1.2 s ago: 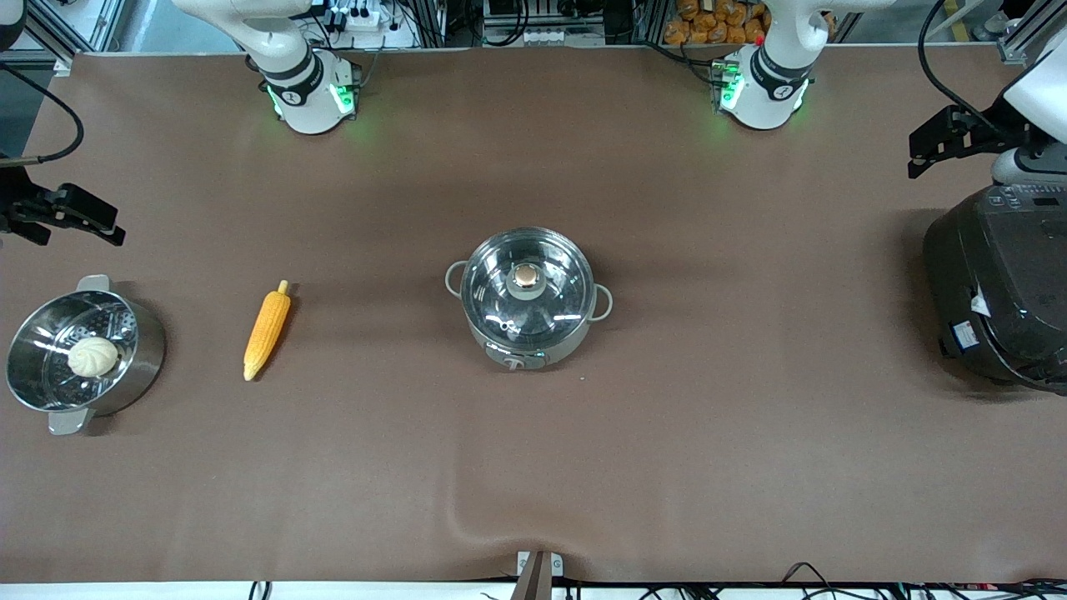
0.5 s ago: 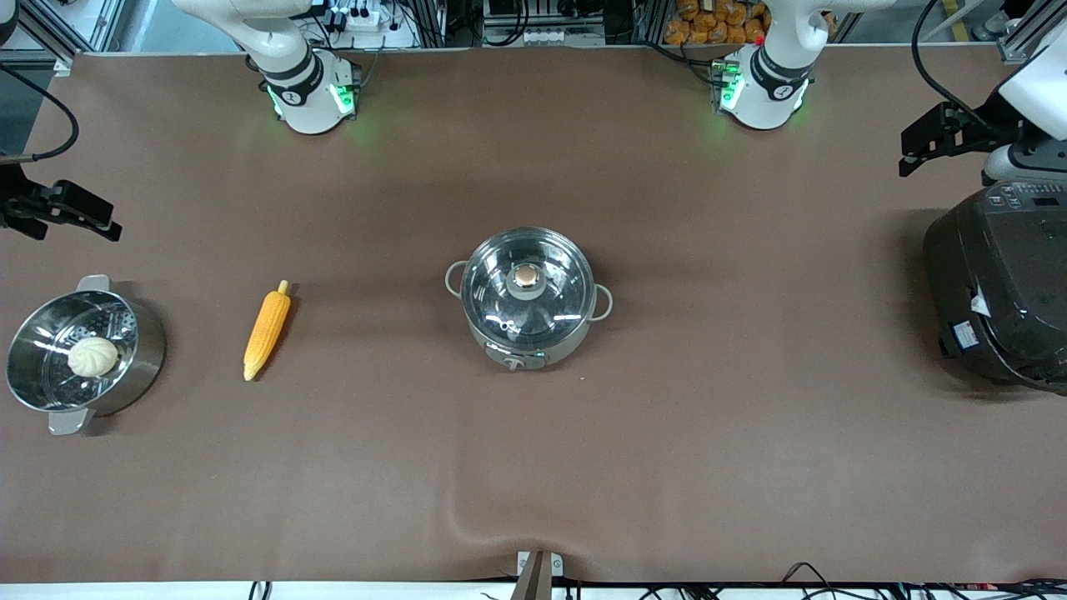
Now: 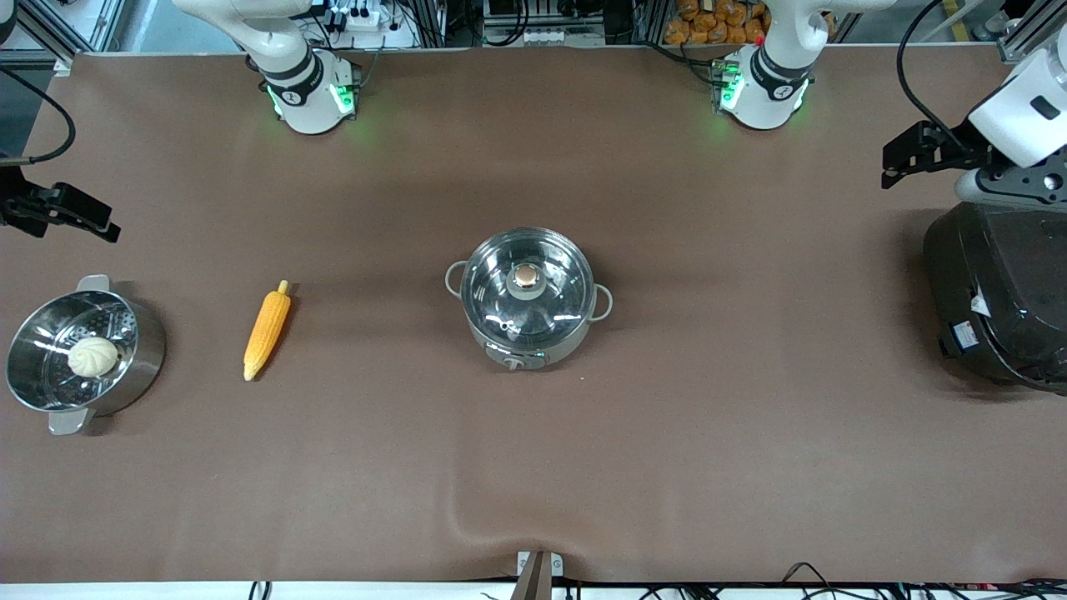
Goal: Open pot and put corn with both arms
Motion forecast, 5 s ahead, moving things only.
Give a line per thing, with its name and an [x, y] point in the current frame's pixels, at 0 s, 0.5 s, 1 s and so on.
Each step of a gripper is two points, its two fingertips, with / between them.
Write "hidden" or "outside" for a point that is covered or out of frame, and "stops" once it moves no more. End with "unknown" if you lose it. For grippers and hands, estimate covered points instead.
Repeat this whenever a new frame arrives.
yellow corn cob: [267, 330] [267, 330] [267, 330] [267, 330] [267, 330] [263, 332] [250, 332] [280, 322] [377, 306] [495, 297] [527, 294]
glass pot lid with knob: [527, 287] [527, 287] [527, 287] [527, 287] [527, 287] [527, 287] [526, 287] [581, 307] [677, 343] [728, 362] [738, 369]
robot's left gripper: [885, 184]/[959, 193] [789, 225]/[855, 235] [628, 261]/[686, 261] [532, 285]/[585, 288] [506, 275]/[556, 282] [498, 276]/[547, 282] [507, 280]/[533, 280] [532, 279]/[561, 277] [708, 353]/[736, 342] [748, 369]/[773, 359] [730, 368]/[752, 359]
robot's right gripper: [49, 232]/[115, 236] [104, 272]/[163, 275] [185, 311]/[232, 315] [231, 316]/[273, 326] [253, 320]/[288, 328] [267, 329]/[287, 333] [240, 322]/[258, 324] [254, 317]/[273, 318] [390, 291]/[409, 290] [518, 278]/[536, 276] [498, 288]/[538, 286]

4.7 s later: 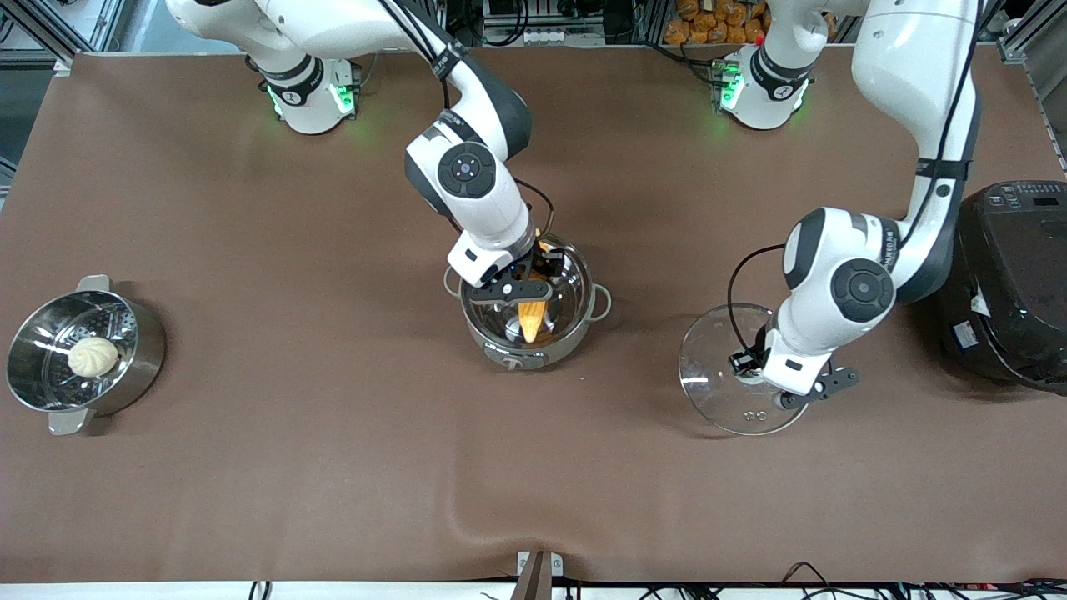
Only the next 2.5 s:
robot's left gripper: [739, 370]/[762, 361] [728, 369]/[755, 359] [739, 368]/[784, 351] [808, 291]/[865, 277] [879, 239]/[947, 232] [897, 192]/[973, 198]
robot's right gripper: [521, 283]/[546, 281] [475, 295]/[522, 295] [311, 311]/[365, 324] [140, 275]/[203, 276] [41, 205]/[113, 204] [32, 192]/[102, 194]

